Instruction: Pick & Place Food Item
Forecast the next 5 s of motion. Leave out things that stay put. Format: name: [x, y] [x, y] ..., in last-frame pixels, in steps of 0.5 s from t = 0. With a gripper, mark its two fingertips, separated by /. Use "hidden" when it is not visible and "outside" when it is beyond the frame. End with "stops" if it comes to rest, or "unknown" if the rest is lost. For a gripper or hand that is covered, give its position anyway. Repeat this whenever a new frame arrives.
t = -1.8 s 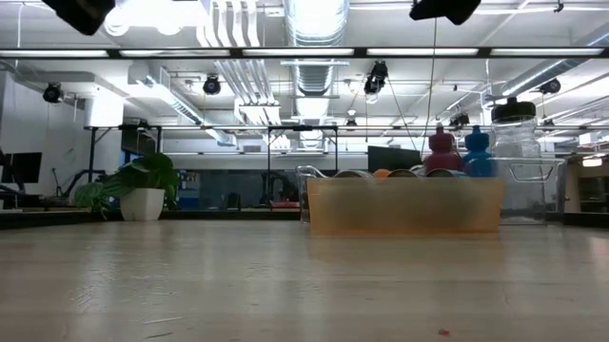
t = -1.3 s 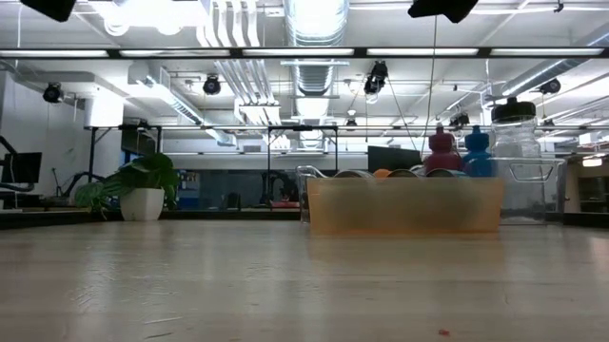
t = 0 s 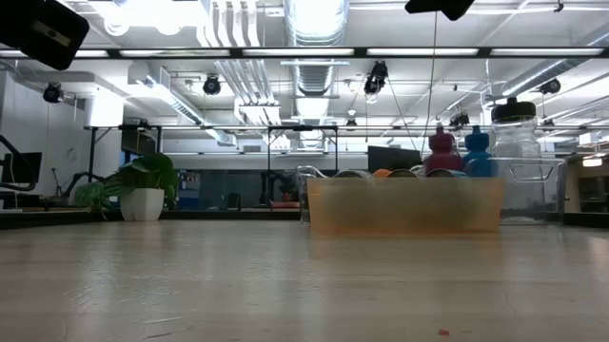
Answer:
yellow water bottle: hidden hidden hidden hidden hidden hidden hidden [250, 59] [339, 69] [354, 75] [353, 96]
robot's right gripper: outside/[409, 10] outside/[408, 9] outside/[408, 9] outside/[408, 9] outside/[408, 9] outside/[408, 9] outside/[411, 6] outside outside outside outside

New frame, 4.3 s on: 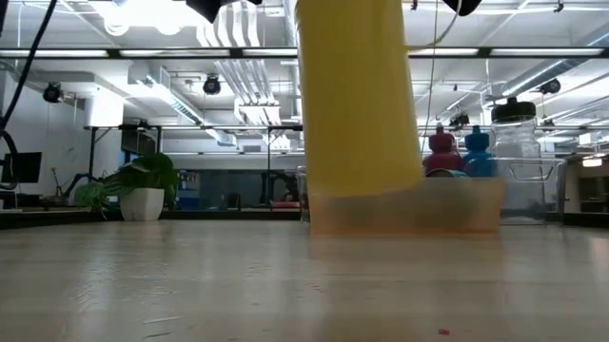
yellow water bottle: [355, 66] [354, 88] [352, 109] [351, 130] [350, 130] [350, 130] [350, 130] [350, 130] [350, 130] [352, 129] [357, 128]
robot's right gripper: outside outside outside outside outside outside outside/[392, 2] outside outside outside outside

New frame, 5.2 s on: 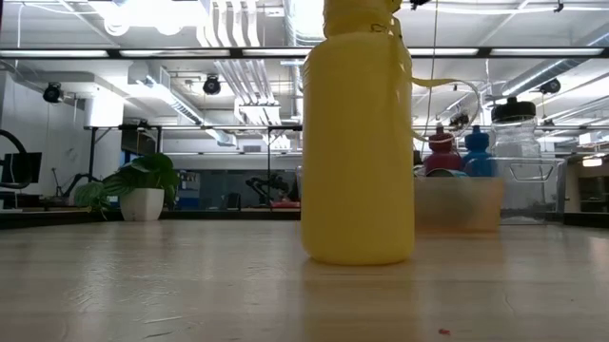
yellow water bottle: [359, 127] [355, 130] [367, 71] [416, 70] [448, 89] [463, 124] [465, 149] [467, 164] [468, 170] stops
robot's right gripper: outside outside outside [411, 5]/[411, 9] [438, 29]/[441, 31] [452, 70]/[455, 70] [452, 93]/[456, 94] [451, 98]/[459, 99] [448, 96]/[460, 98] [440, 58]/[446, 65] [433, 19]/[433, 19]

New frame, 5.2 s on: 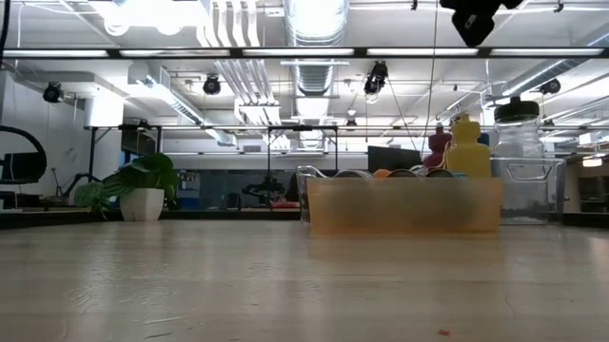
tan potato: hidden hidden hidden hidden [27, 219] [40, 219] [62, 220] [81, 220] [86, 220] stops
robot's left gripper: outside outside outside outside outside [63, 212]/[62, 212] [102, 177]/[101, 177] [44, 91]/[41, 90] [64, 95]/[61, 95] [64, 105]/[62, 105] [74, 117]/[23, 112]
robot's right gripper: [439, 5]/[439, 5] [440, 20]/[439, 20] [439, 19]/[439, 19] [438, 18]/[438, 18] [438, 19]/[438, 19] [438, 19]/[438, 19] [439, 20]/[439, 20] [448, 20]/[448, 20] stops

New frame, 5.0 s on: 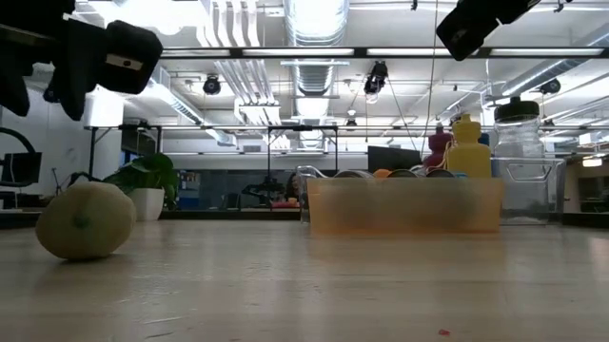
tan potato: [87, 220] [95, 212] [102, 205] [110, 197] [240, 117] [307, 103] [323, 129] hidden hidden hidden hidden
robot's left gripper: [74, 117]/[23, 112] [131, 171]/[37, 179] [139, 227]/[40, 250] [135, 223]/[79, 234] [276, 114]/[266, 111] [309, 106]/[313, 101] [331, 140]/[338, 138] [327, 140]/[340, 138] [324, 96]/[328, 94] [273, 33]/[273, 33] [211, 23]/[211, 23]

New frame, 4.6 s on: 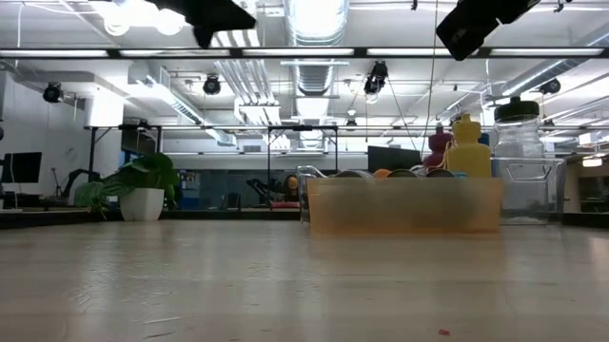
robot's left gripper: [259, 27]/[259, 27] [202, 21]/[201, 21] [165, 36]/[165, 36] [150, 51]/[150, 51] [155, 81]/[155, 81] [160, 93]/[160, 93] [160, 95]/[160, 95] stops
robot's right gripper: [448, 20]/[448, 20] [448, 20]/[448, 20] [448, 20]/[448, 20] [446, 19]/[446, 19] [443, 15]/[443, 15] outside outside outside outside outside outside

